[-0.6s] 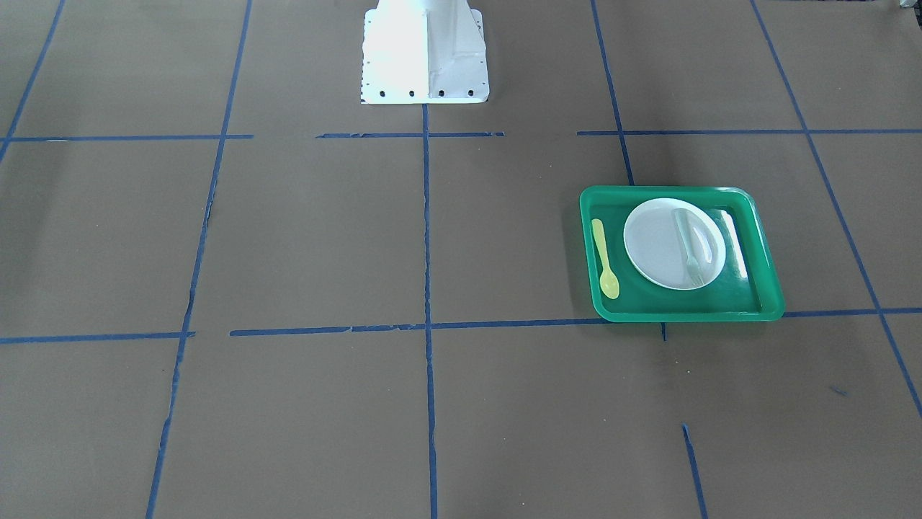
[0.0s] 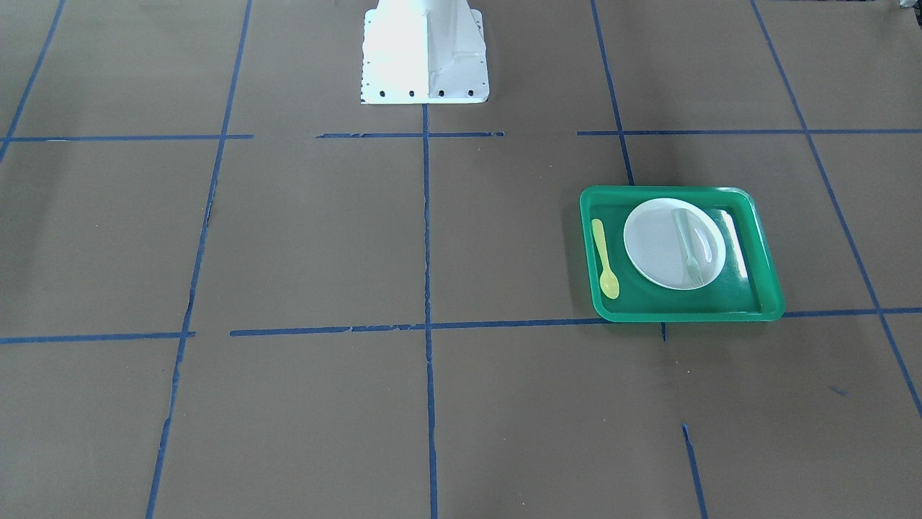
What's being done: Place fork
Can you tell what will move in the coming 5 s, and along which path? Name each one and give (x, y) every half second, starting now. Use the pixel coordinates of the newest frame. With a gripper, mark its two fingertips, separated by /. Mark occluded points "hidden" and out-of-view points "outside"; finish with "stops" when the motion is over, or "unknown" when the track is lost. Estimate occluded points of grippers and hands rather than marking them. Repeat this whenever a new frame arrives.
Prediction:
pale green plastic fork: (689, 247) (689, 247) (689, 247) (689, 247) (689, 247) (689, 247) (692, 245) (705, 244) (725, 241) (741, 241) (734, 252)
robot's left gripper: outside outside (846, 229)/(796, 222) (742, 244)/(695, 241) (711, 251)/(667, 248) (700, 251)/(666, 249) (690, 251)/(673, 250) (684, 250)/(680, 249) (694, 238)/(690, 238) (735, 247)/(731, 247) (747, 256)/(741, 255)

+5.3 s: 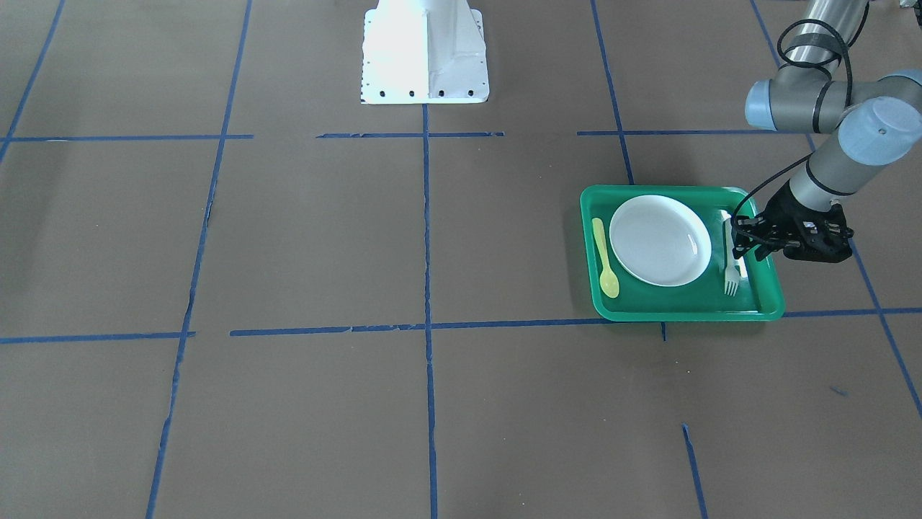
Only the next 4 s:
robot's left gripper: (751, 256)/(736, 255) (802, 254)/(753, 248) outside/(865, 229) outside outside outside stops

